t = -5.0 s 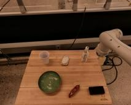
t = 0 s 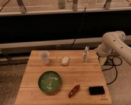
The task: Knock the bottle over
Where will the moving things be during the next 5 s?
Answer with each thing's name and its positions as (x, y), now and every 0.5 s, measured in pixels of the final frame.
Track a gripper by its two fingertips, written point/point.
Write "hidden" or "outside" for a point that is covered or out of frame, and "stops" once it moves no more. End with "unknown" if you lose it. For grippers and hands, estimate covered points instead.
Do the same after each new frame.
robot's right gripper: (100, 65)/(93, 53) (100, 65)/(93, 53) (100, 65)/(93, 53) (99, 64)/(93, 54) (97, 61)/(94, 56) (95, 58)/(94, 57) (92, 56)/(92, 55) (88, 55)/(88, 54) (85, 56)/(84, 55) (84, 57)/(84, 56) (83, 57)/(83, 57)

